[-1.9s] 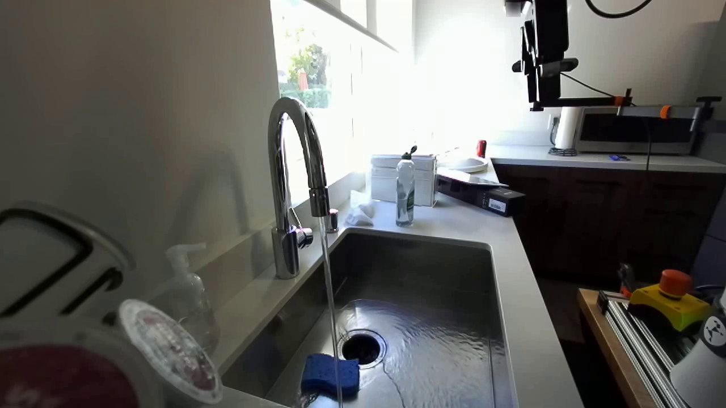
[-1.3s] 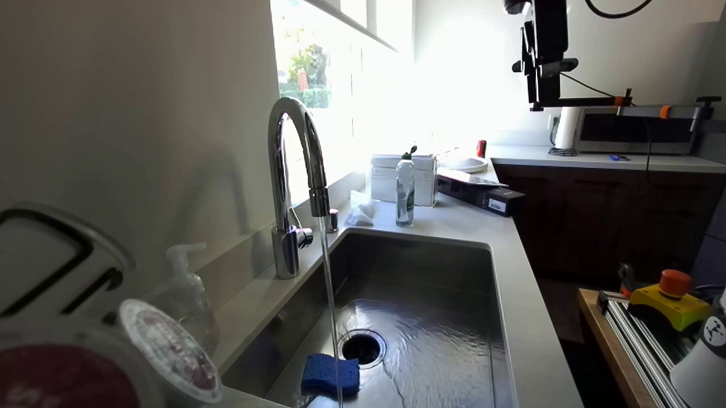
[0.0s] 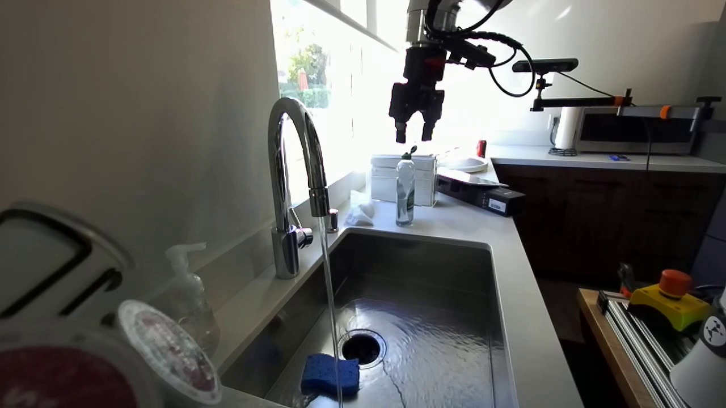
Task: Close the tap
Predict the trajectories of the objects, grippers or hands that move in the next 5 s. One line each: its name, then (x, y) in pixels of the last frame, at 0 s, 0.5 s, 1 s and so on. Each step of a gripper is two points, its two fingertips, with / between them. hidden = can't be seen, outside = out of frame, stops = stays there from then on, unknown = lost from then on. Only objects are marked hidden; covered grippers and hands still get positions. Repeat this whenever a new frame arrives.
gripper: (425, 142)/(402, 144) (403, 142)/(376, 144) (368, 154)/(341, 155) (356, 159)/(330, 160) (356, 158)/(330, 160) (356, 158)/(330, 160) (355, 159)/(336, 161) (344, 167)/(330, 171) (328, 182)/(313, 187) (323, 186)/(308, 190) (321, 192)/(306, 197)

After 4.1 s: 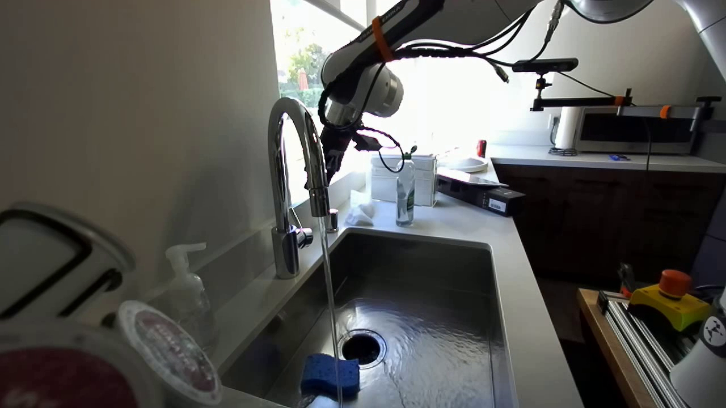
gripper: (325, 186)/(309, 190) (323, 186)/(308, 190) (318, 196)/(303, 201) (305, 202)/(292, 208) (293, 210)/(288, 212) (292, 211)/(285, 213) (290, 212)/(288, 213) (289, 212)/(287, 213) (289, 210)/(287, 211) (292, 207)/(290, 208) (305, 208)/(303, 209)

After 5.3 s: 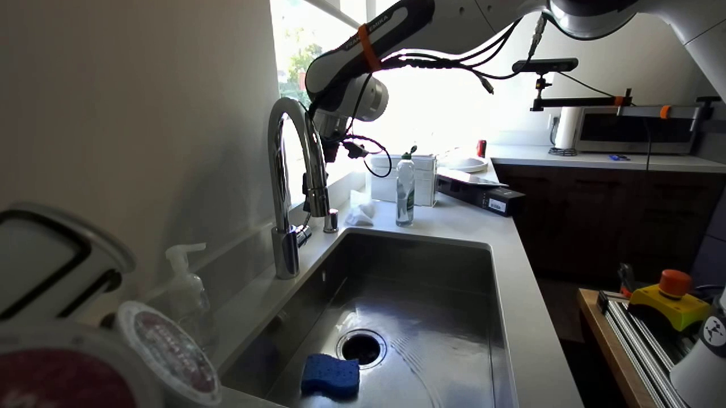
gripper: (311, 210)/(309, 211) (311, 210)/(309, 211) (310, 210)/(309, 211) (309, 210)/(308, 211) (307, 209)/(306, 210) (303, 208)/(302, 209) (293, 217)/(292, 219) (297, 212)/(293, 217) (301, 206)/(294, 214) (306, 196)/(295, 207) (326, 187)/(314, 198)

